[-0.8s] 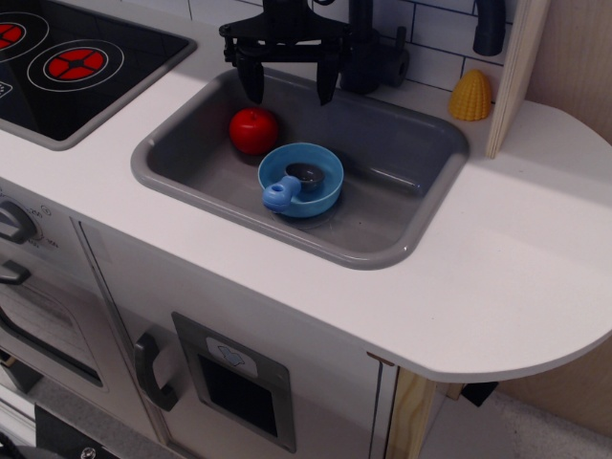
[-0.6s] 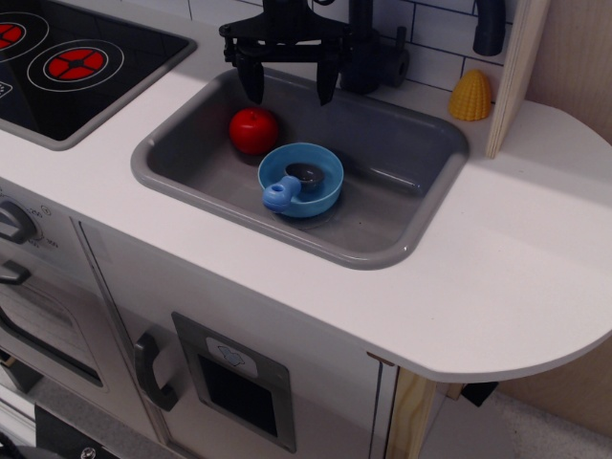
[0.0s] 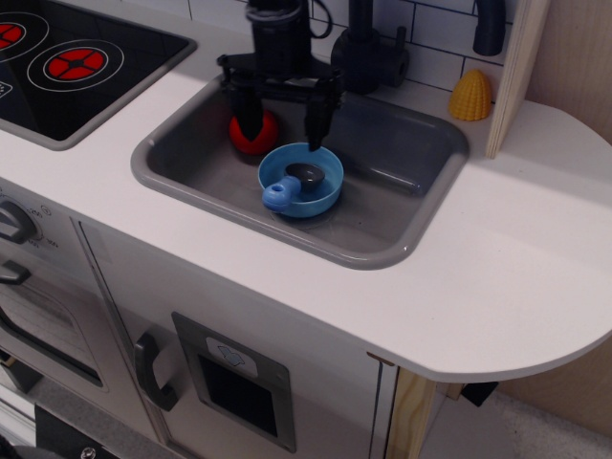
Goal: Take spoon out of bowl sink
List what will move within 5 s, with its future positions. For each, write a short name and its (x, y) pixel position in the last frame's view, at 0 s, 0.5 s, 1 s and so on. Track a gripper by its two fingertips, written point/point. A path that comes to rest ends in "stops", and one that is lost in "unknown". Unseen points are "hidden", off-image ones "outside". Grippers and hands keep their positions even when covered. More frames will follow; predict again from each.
grey spoon with blue handle: (293, 186) (293, 186) (293, 186) (293, 186) (293, 186) (292, 182) (290, 174) (287, 161) (287, 135) (328, 152) (369, 195)
black robot gripper: (251, 140)/(314, 150) (229, 168)/(289, 186) (246, 188)/(306, 209) (246, 193)/(308, 213) (247, 197)/(309, 217) (251, 195)/(307, 212) (258, 187)/(302, 200) (261, 176)/(296, 184) (260, 153)/(295, 160) (302, 170)/(335, 181) (342, 212)/(373, 228)

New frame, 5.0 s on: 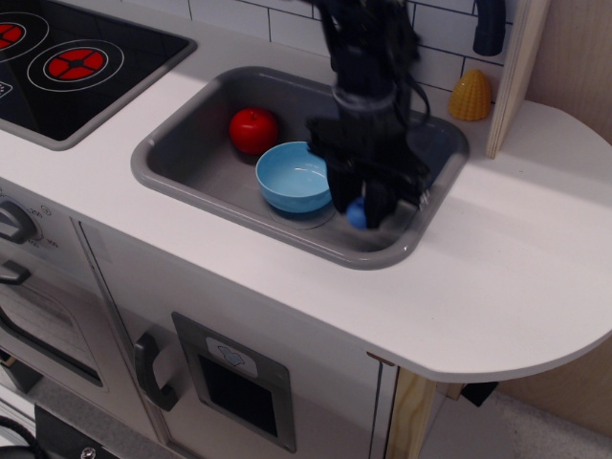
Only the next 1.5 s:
grey spoon with blue handle: (369, 195) (376, 214) (380, 226) (380, 226)
black robot gripper: (342, 212)/(373, 228) (330, 223)/(375, 243) (316, 235)/(373, 252) (331, 190)/(392, 215)

